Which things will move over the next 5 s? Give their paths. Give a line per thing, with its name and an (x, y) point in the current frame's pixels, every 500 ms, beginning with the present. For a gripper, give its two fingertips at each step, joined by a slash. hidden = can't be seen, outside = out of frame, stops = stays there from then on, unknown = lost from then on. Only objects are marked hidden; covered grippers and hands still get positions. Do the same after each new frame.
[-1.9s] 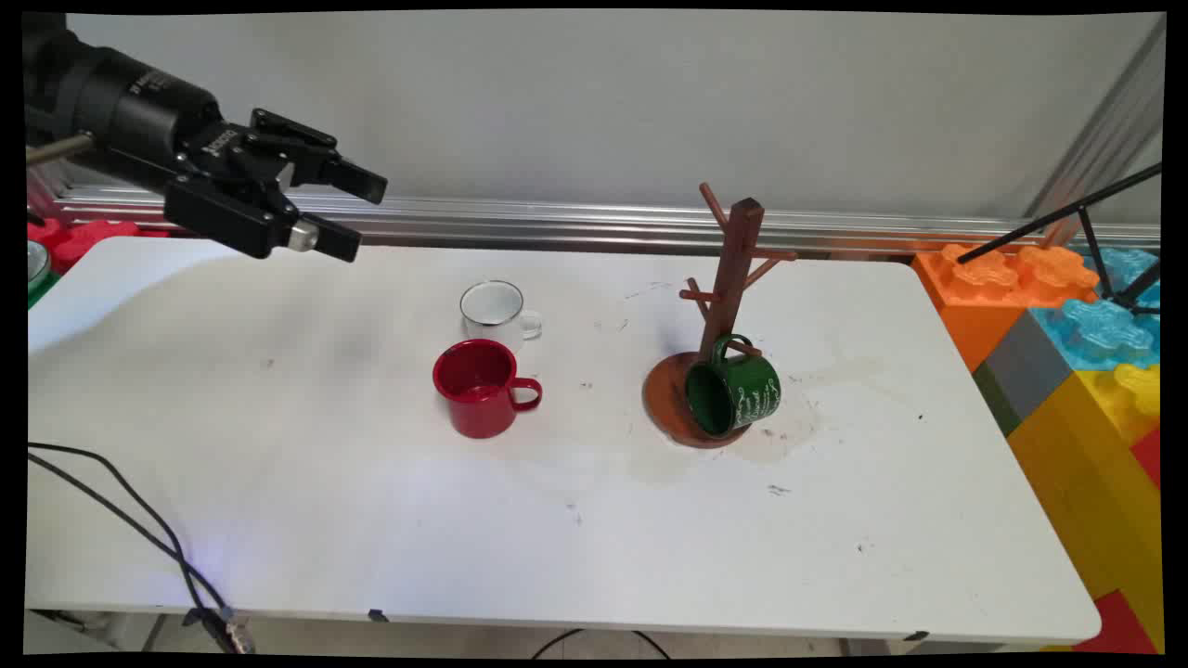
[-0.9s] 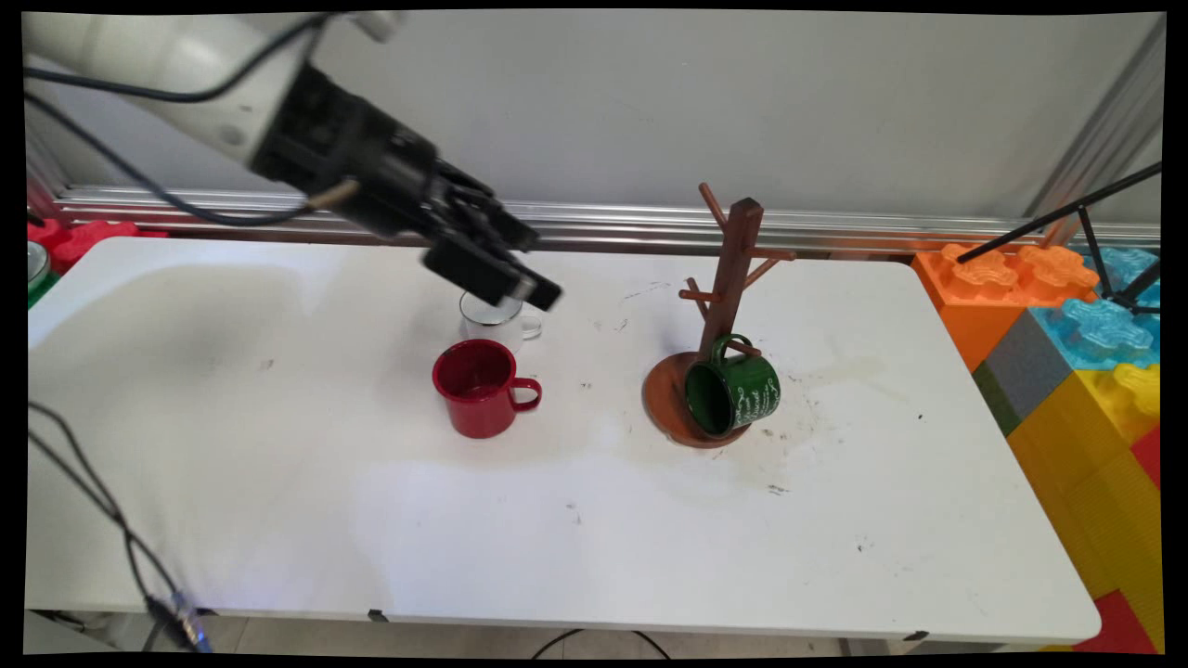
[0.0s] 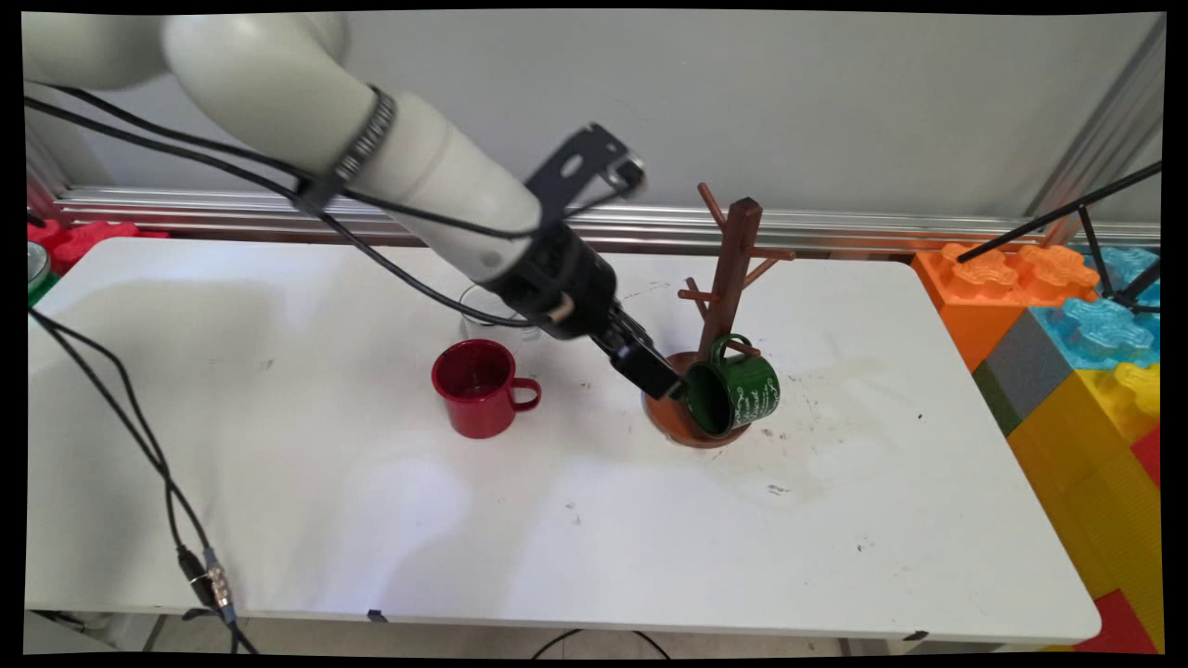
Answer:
black two-finger gripper: (683, 390)/(648, 341) (718, 430)/(684, 380) (731, 442)/(702, 390) (737, 445)/(709, 391) (743, 445)/(713, 393) (753, 445)/(719, 393) (765, 443)/(730, 392) (782, 436)/(743, 387) (784, 427)/(752, 390) (773, 413)/(761, 400) (774, 410)/(766, 403)

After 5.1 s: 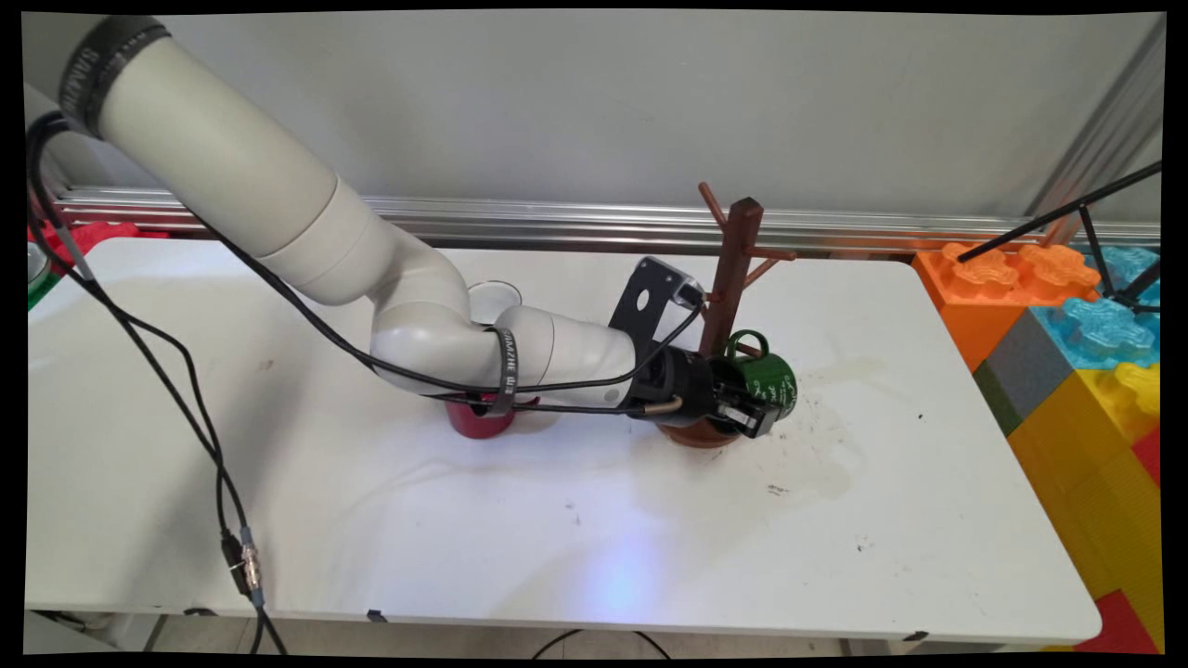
green mug with white pattern: (752, 386) (760, 389) (765, 395) (761, 404) (730, 397) (706, 395) (663, 412) (607, 400) (557, 410) (509, 421) (487, 445)
black two-finger gripper: (774, 410)/(767, 403) (781, 415)/(774, 408) (783, 425)/(776, 417) (769, 438)/(764, 429) (728, 436)/(724, 427) (698, 440)/(695, 430) (648, 460)/(646, 451) (591, 446)/(591, 436) (539, 451)/(541, 442) (488, 458)/(492, 449) (464, 482)/(469, 473)

